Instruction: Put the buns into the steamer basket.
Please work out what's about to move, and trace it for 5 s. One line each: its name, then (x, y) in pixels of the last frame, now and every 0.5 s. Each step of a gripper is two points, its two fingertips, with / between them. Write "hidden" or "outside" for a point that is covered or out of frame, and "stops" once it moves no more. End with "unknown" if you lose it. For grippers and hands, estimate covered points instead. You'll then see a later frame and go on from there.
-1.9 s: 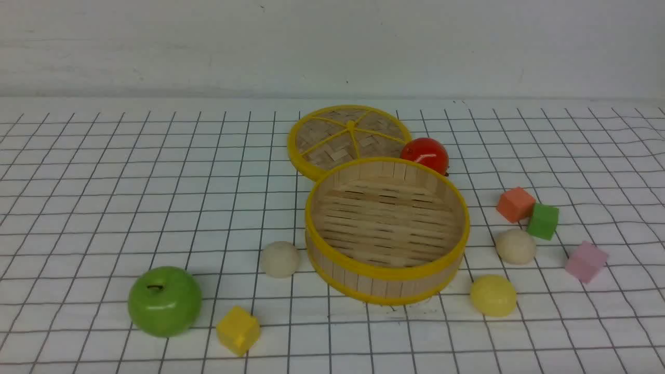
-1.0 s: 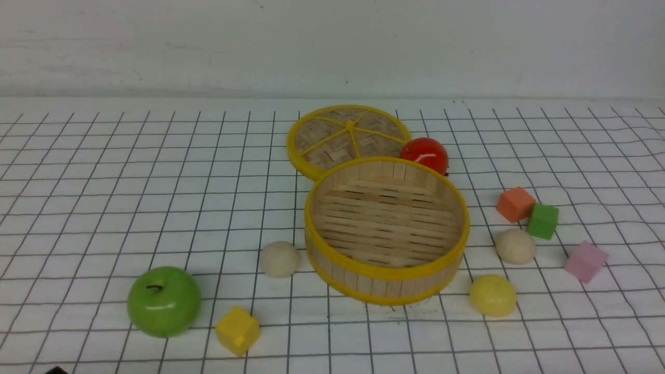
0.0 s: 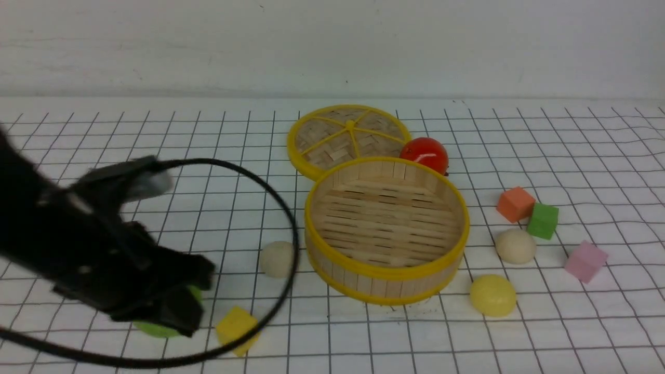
white bun: (279, 259) (279, 259) (279, 259) (279, 259) (277, 254) (328, 220) (357, 209) (352, 216) stops
robot's left gripper: (187, 321)/(187, 321) (267, 251)/(268, 251) (262, 226)/(288, 231) (272, 240)/(295, 245) (281, 248)/(284, 249) (352, 173)/(352, 173) (350, 209)/(370, 215) (321, 113)/(335, 116) (175, 274)/(175, 274) (95, 345)/(95, 345) (97, 349)/(97, 349)
robot's right gripper: outside outside outside outside outside outside outside outside outside outside (516, 302)/(520, 301)

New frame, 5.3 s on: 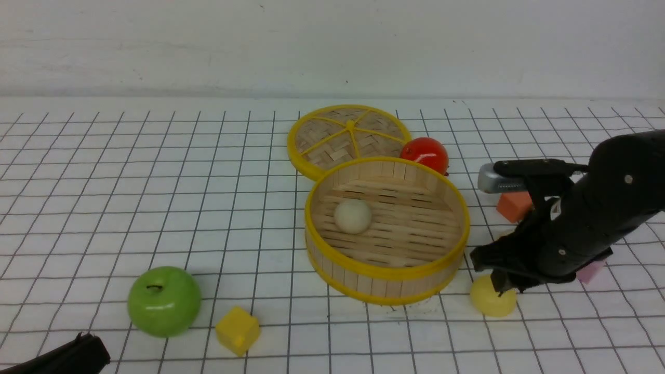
yellow bun: (492, 295) (494, 296) (496, 286) (448, 242) (410, 231) stops
white bun: hidden hidden hidden (515, 246) (515, 246) (515, 246) (515, 246) (515, 247) (499, 212) (467, 199) (432, 194)
robot's right gripper: (493, 283)/(514, 281) (484, 286)/(502, 283) (498, 281)/(499, 281) (438, 200)/(439, 200) (402, 218)/(422, 215) (505, 237)/(531, 235) (506, 224)/(528, 225) (504, 231)/(524, 233) (509, 208)/(511, 208) (417, 166)/(421, 166) (409, 163)/(441, 163)

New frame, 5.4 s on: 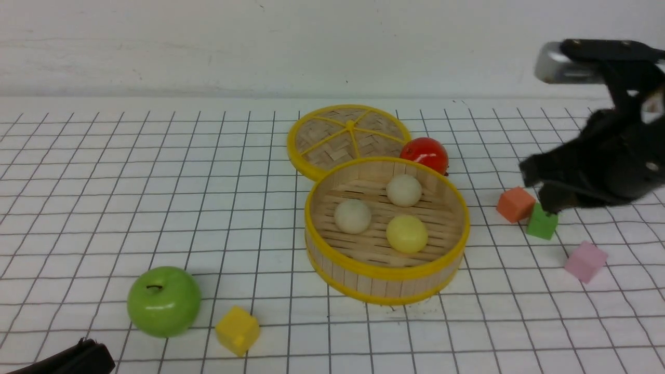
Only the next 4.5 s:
robot's left gripper: (98, 354)/(104, 358) (97, 354)/(105, 358) (97, 354)/(105, 358) (97, 354)/(106, 359) (96, 354)/(106, 359) (16, 359)/(16, 359) outside stops
robot's right gripper: (544, 195)/(546, 195) outside outside outside stops

